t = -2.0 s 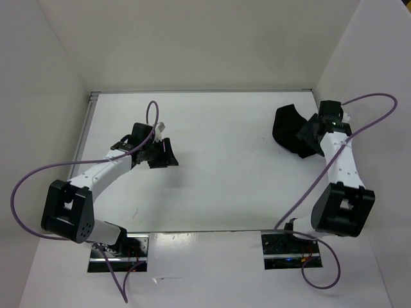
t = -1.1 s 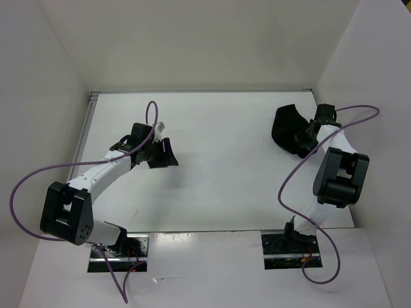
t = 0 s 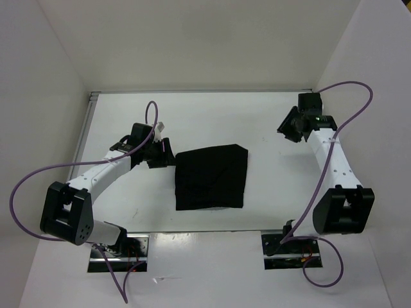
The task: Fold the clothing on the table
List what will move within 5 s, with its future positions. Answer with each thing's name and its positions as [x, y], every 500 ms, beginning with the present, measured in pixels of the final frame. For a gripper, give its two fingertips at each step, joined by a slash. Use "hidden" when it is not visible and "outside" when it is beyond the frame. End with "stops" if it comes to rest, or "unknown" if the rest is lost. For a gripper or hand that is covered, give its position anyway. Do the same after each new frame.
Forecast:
black cloth garment: [211, 178] [211, 178] [211, 178] [211, 178] [211, 178] [214, 176] [214, 172] [212, 153] [209, 123] [206, 121] [203, 151]
robot's left gripper: [167, 165]/[177, 163] [167, 181]/[177, 180] [175, 211]/[185, 211] [176, 209]/[186, 209] [175, 203]/[186, 203] [173, 205]/[184, 204] [187, 203]/[187, 203] [187, 144]/[187, 144] [170, 96]/[170, 96] [172, 114]/[172, 114] [172, 115]/[172, 115]
robot's right gripper: [279, 131]/[285, 136] [252, 169]/[259, 171] [244, 194]/[250, 196] [239, 202]/[246, 204] [241, 203]/[241, 203] [246, 195]/[246, 195] [246, 196]/[246, 196] [242, 143]/[242, 143] [247, 79]/[247, 79] [249, 118]/[249, 118] [240, 126]/[240, 126]

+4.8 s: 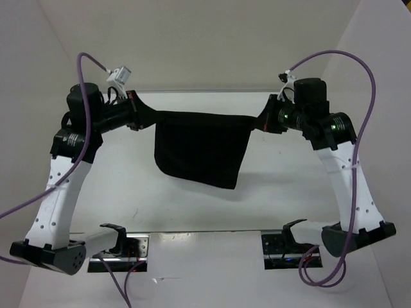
black cloth garment: [202, 147] [203, 157] [207, 143] [209, 148] [210, 153] [210, 153] [209, 153] [206, 152] stops
robot's left gripper: [165, 115]/[165, 115] [179, 126]/[179, 126] [178, 124]/[178, 124] [175, 144]/[175, 144] [167, 145]/[174, 143] [183, 123]/[183, 123] [183, 144]/[183, 144] [179, 146]/[179, 146] [179, 146]/[179, 146] [177, 146]/[177, 146] [198, 130]/[198, 130]
robot's right gripper: [252, 124]/[252, 124] [233, 131]/[233, 131] [236, 129]/[236, 129] [234, 170]/[234, 170] [231, 168]/[236, 170] [233, 154]/[233, 154] [233, 163]/[234, 163] [236, 151]/[245, 153] [238, 158]/[246, 160] [238, 162]/[238, 162] [240, 161]/[240, 161]

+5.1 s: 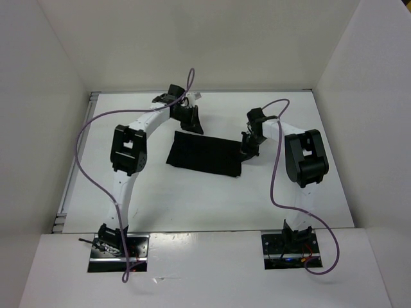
black cloth garment: [205, 154] [205, 154] [205, 154] [206, 154] [209, 152] [197, 153] [195, 153] [190, 151] stops
robot's left gripper: [203, 133]/[203, 133] [215, 131]/[215, 131] [211, 136]/[211, 136] [210, 139]/[210, 139] [214, 141]/[214, 141] [214, 141]/[214, 141] [176, 116]/[176, 116] [168, 150]/[168, 150] [175, 151]/[175, 151] [169, 149]/[169, 149] [174, 125]/[174, 125]
robot's right gripper: [240, 161]/[240, 161] [240, 161]/[240, 161] [240, 161]/[240, 161] [240, 161]/[240, 161] [235, 140]/[235, 140] [206, 141]/[206, 141] [203, 144]/[203, 144] [191, 137]/[191, 137] [178, 143]/[178, 143] [168, 149]/[179, 150] [204, 113]/[204, 113]

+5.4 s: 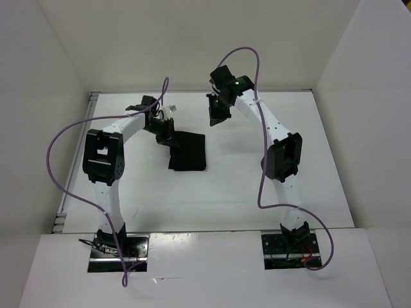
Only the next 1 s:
robot's left gripper: [180, 147]/[180, 147] [176, 152]/[176, 152] [165, 123]/[171, 122]
robot's right gripper: [211, 125]/[211, 125] [214, 122]/[214, 122] [229, 117]/[240, 117]

